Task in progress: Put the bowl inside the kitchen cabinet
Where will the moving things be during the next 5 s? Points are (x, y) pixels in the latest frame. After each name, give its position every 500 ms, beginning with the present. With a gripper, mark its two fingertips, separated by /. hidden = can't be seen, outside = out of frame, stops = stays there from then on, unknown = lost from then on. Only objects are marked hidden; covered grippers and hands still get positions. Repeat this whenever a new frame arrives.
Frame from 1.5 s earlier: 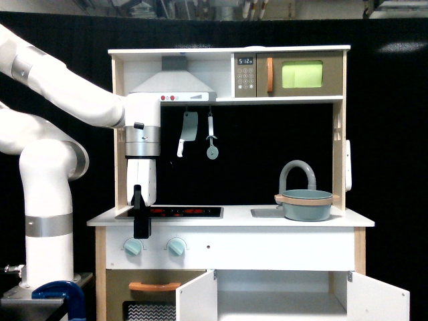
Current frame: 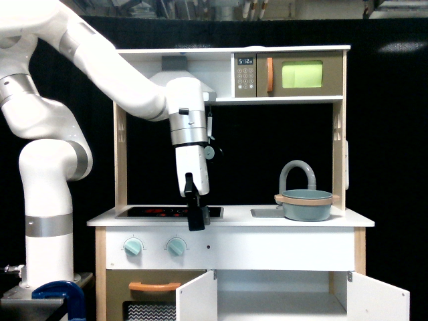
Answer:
gripper: (201, 222)/(195, 227) (251, 195)/(247, 205) (270, 182)/(272, 195) (279, 178)/(281, 194) (291, 180)/(292, 201) (296, 184)/(293, 205) (297, 190)/(298, 209) (299, 193)/(303, 211) (303, 196)/(304, 214) stops

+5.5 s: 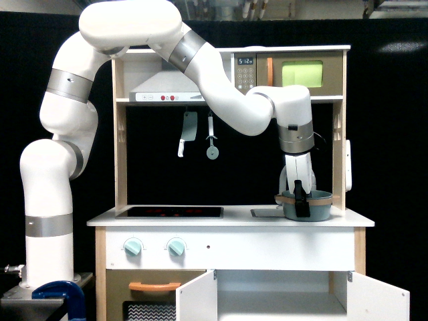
teal pot with orange handles: (307, 205) (305, 201) (302, 202) (299, 201) (294, 200) (289, 204) (288, 215) (274, 244) (271, 266) (268, 276) (269, 277)
gripper: (304, 207)/(304, 211) (303, 209)/(303, 209) (302, 209)/(302, 209) (300, 206)/(300, 206) (295, 207)/(295, 207) (290, 212)/(290, 212) (287, 222)/(287, 222) (273, 253)/(273, 253) (267, 279)/(267, 279) (265, 293)/(265, 293) (269, 295)/(269, 295)

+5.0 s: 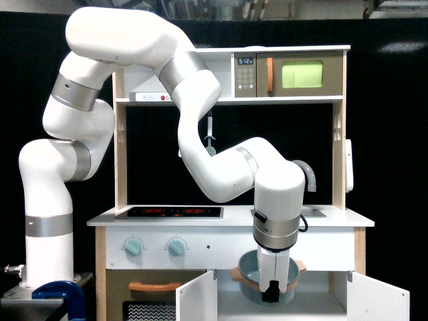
teal pot with orange handles: (269, 277) (272, 272) (274, 271) (274, 272) (274, 284) (271, 290) (272, 299) (278, 306) (277, 302) (276, 299) (274, 302)
gripper: (269, 295)/(269, 295) (272, 290)/(272, 290) (274, 285)/(274, 285) (274, 287)/(274, 287) (272, 297)/(272, 297) (272, 305)/(272, 305) (273, 315)/(273, 315) (279, 320)/(279, 320) (280, 315)/(280, 315) (276, 313)/(276, 313) (275, 316)/(275, 316)

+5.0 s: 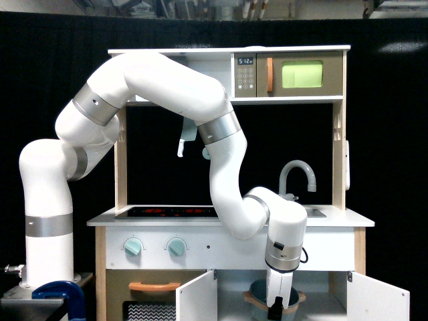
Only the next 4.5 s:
teal pot with orange handles: (274, 302) (274, 300) (271, 302) (268, 303) (265, 305) stops
gripper: (275, 316)/(275, 316) (274, 315)/(274, 315) (273, 301)/outside (272, 297)/outside (270, 297)/outside (267, 299)/outside (265, 300)/outside (265, 300)/outside (265, 295)/outside (257, 275)/(255, 303)

